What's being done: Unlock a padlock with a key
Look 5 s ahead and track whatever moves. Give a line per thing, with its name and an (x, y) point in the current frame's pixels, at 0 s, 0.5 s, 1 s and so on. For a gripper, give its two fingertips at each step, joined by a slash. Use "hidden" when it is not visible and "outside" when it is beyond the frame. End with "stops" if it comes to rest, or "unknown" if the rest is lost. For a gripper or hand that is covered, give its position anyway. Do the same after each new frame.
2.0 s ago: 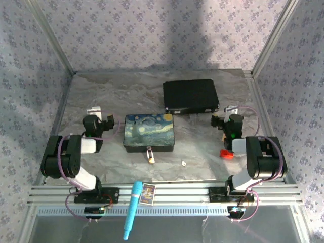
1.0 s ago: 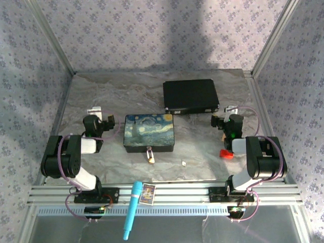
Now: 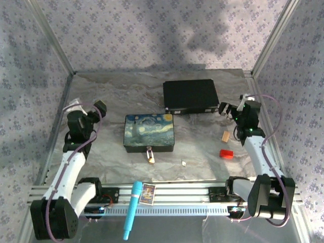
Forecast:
small silver key: (183, 162) (183, 162) (183, 162) hidden hidden hidden (185, 147) (179, 146) (174, 144) (170, 138) (164, 125)
left gripper: (102, 102)/(103, 103) (137, 122)/(138, 123) (157, 136)/(157, 137) (159, 139)/(160, 140) (157, 140)/(158, 141) (157, 139)/(157, 140) (162, 136)/(163, 138) (172, 136)/(172, 138) (172, 137)/(173, 139) (165, 133)/(168, 139) (159, 124)/(163, 129)
right gripper: (221, 105)/(221, 106) (195, 134)/(195, 136) (184, 154)/(185, 157) (182, 161)/(185, 165) (182, 163)/(184, 165) (182, 162)/(183, 164) (184, 151)/(185, 153) (179, 148)/(180, 150) (174, 145)/(175, 147) (171, 140)/(172, 141) (165, 126)/(165, 128)

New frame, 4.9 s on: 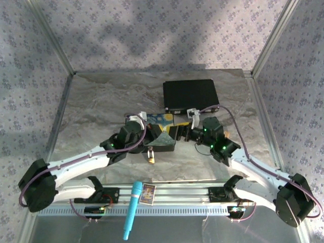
small silver key: (165, 125) (161, 125) (159, 126) (160, 126) (161, 126) (161, 126) (163, 128) (166, 132) (170, 136) (171, 139) (173, 142)
left gripper: (159, 124)/(163, 130) (159, 122)/(162, 127) (159, 121)/(161, 126) (160, 121)/(161, 125) (161, 122)/(162, 126) (161, 123)/(162, 126) (160, 126)/(161, 130) (156, 135)/(158, 140) (153, 145)/(155, 152) (151, 152)/(154, 161) (153, 154)/(156, 160)
right gripper: (166, 127)/(166, 128) (162, 126)/(163, 128) (160, 126)/(160, 128) (161, 127)/(161, 128) (162, 127)/(162, 129) (162, 126)/(162, 128) (163, 127)/(163, 129) (167, 132)/(167, 133) (170, 136)/(171, 138) (172, 139)/(172, 141) (174, 142)/(174, 143)

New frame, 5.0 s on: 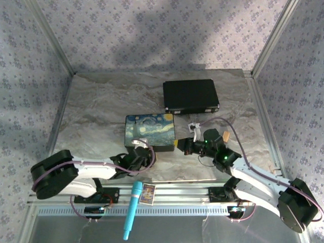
Starry Night tin box: (149, 133) (146, 131) (142, 129) (137, 127) (136, 126) (136, 126) (133, 126) (128, 127) (125, 127) stops
small silver key: (173, 142) (175, 141) (170, 144) (161, 150) (161, 149) (165, 150) (159, 150) (152, 150) (148, 151) (146, 151) (146, 148)
left gripper: (153, 154)/(156, 160) (155, 153)/(157, 159) (155, 150)/(156, 156) (154, 147)/(154, 152) (155, 147)/(155, 153) (157, 146)/(157, 154) (149, 145)/(150, 150) (143, 145)/(145, 148) (141, 144)/(143, 147) stops
right gripper: (174, 142)/(174, 143) (176, 141)/(176, 143) (171, 144)/(171, 146) (163, 150)/(162, 152) (163, 149)/(162, 151) (166, 150)/(166, 152) (161, 150)/(160, 152) (154, 150)/(154, 152) (151, 151)/(150, 152) (148, 150)/(148, 152) (148, 148)/(148, 150)

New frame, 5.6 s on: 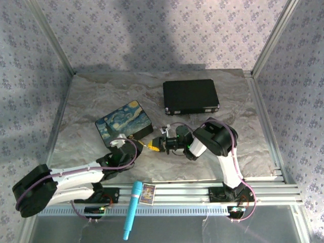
Starry Night tin box: (125, 125) (125, 124) (125, 124) (126, 122) (127, 120) (129, 120) (128, 119) (127, 118) (126, 115) (128, 116) (131, 117)
brass padlock: (137, 141) (137, 140) (138, 140) (139, 139) (139, 138) (140, 137) (140, 135) (139, 133) (137, 128) (139, 130) (142, 133)
small silver key: (145, 146) (146, 145) (145, 145) (146, 144) (147, 143) (147, 142) (147, 140) (146, 137) (144, 133) (145, 135) (148, 138)
left gripper: (140, 142)/(142, 144) (141, 140)/(143, 143) (141, 140)/(143, 143) (142, 139)/(144, 142) (143, 138)/(145, 141) (143, 138)/(145, 140) (143, 136)/(145, 138) (142, 133)/(144, 136) (140, 129)/(143, 131) (142, 130)/(144, 133) (145, 133)/(147, 136)
right gripper: (148, 145)/(148, 147) (148, 145)/(148, 146) (147, 145)/(147, 147) (148, 144)/(148, 146) (149, 143)/(149, 145) (150, 142)/(150, 144) (149, 139)/(149, 141) (148, 137)/(148, 138) (146, 132)/(145, 134) (148, 134)/(147, 136) (150, 137)/(150, 139)

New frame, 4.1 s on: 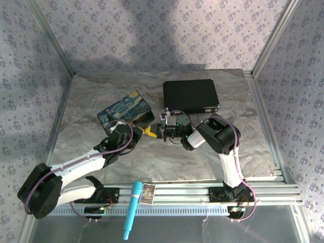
Starry Night tin box: (126, 115) (129, 116) (131, 117) (134, 118) (136, 119) (137, 120) (141, 121) stops
brass padlock: (137, 128) (140, 131) (142, 134) (145, 137) (146, 138) (146, 140) (149, 142) (149, 142) hidden hidden (151, 144)
small silver key: (143, 132) (146, 135) (149, 138) (151, 141) (151, 143) (151, 144) (153, 146) (153, 148) hidden hidden (155, 148)
left gripper: (140, 128)/(142, 131) (143, 131)/(145, 134) (146, 134)/(147, 136) (148, 136)/(149, 139) (148, 138)/(150, 140) (148, 139)/(150, 142) (151, 141)/(152, 144) stops
right gripper: (145, 132)/(145, 133) (148, 135)/(148, 136) (151, 138)/(151, 140) (154, 141)/(153, 143) (155, 145)/(155, 146) (156, 148)/(156, 150) (157, 155)/(157, 157) (154, 152)/(154, 153) (153, 150)/(153, 152) (154, 150)/(153, 152) (156, 148)/(156, 150)

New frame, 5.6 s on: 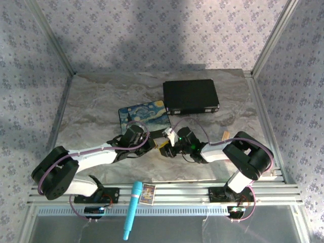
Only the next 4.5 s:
left gripper: (154, 143)/(155, 145) (155, 143)/(156, 145) (154, 144)/(155, 146) (154, 144)/(155, 147) (152, 145)/(154, 148) (152, 146)/(153, 148) (151, 146)/(152, 149) (153, 146)/(154, 149) (154, 147)/(155, 149) (150, 149)/(151, 151)
right gripper: (158, 147)/(158, 149) (158, 147)/(159, 149) (158, 147)/(158, 151) (157, 147)/(158, 152) (157, 135)/(158, 142) (158, 125)/(159, 133) (157, 123)/(158, 131) stops

